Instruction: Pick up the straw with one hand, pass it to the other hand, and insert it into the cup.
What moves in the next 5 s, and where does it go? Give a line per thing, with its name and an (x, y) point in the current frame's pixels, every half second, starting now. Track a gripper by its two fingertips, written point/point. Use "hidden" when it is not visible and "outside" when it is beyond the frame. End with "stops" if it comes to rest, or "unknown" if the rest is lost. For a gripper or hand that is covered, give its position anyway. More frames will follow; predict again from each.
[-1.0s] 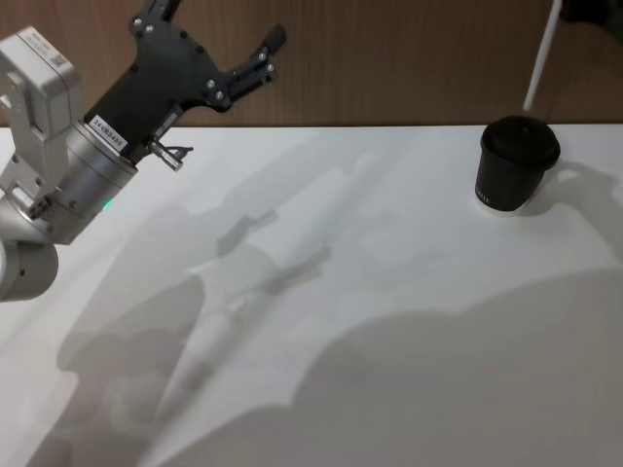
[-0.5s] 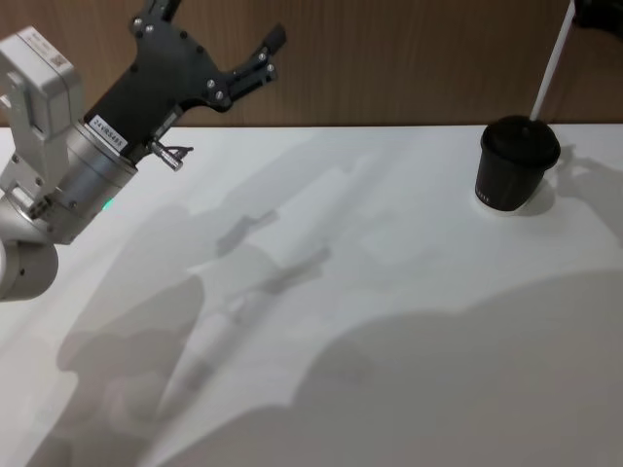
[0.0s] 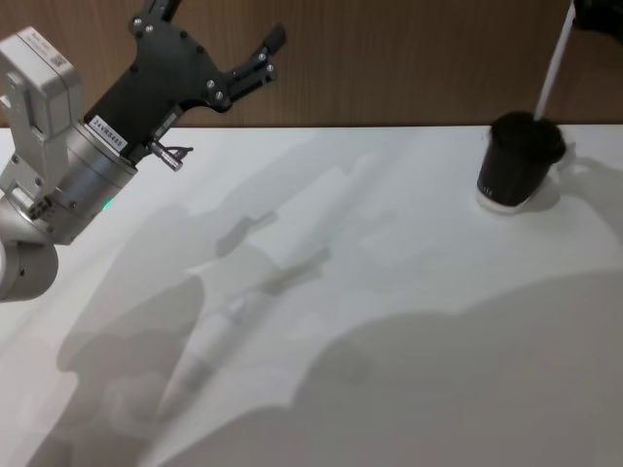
white straw: (557, 55) (551, 55) (541, 59) (542, 54) (545, 49) (548, 52) (550, 56) (549, 57) (546, 59) (544, 61) (540, 68)
right gripper: (570, 0)/(579, 0) (570, 0)/(578, 0) (560, 0)/(569, 0) (562, 0)/(570, 0) (566, 0)/(575, 0) (570, 0)/(579, 0) (572, 0)/(581, 0) (569, 2)/(579, 2) (564, 7)/(574, 5) (558, 12)/(570, 9) (548, 16)/(573, 12)

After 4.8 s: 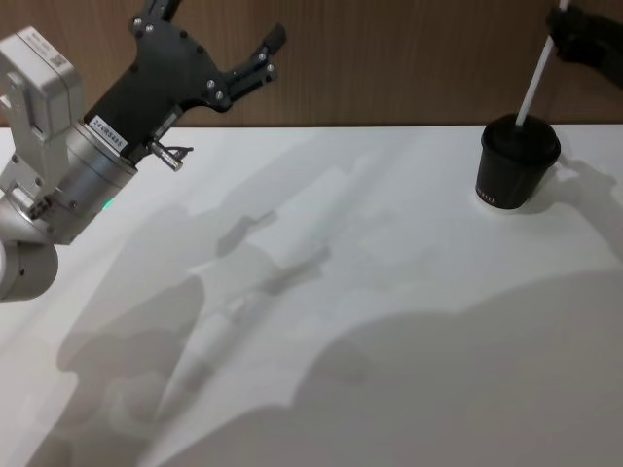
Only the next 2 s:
white straw: (542, 62) (536, 78) (533, 84) stops
left gripper: (184, 0)/(280, 29) (185, 0)/(280, 28) (192, 0)/(284, 17) (207, 0)/(295, 11) (208, 27)/(286, 56)
right gripper: (555, 16)/(567, 12) (537, 17)/(580, 13) (515, 40)/(576, 32) (492, 76)/(559, 63) (462, 119)/(530, 106)

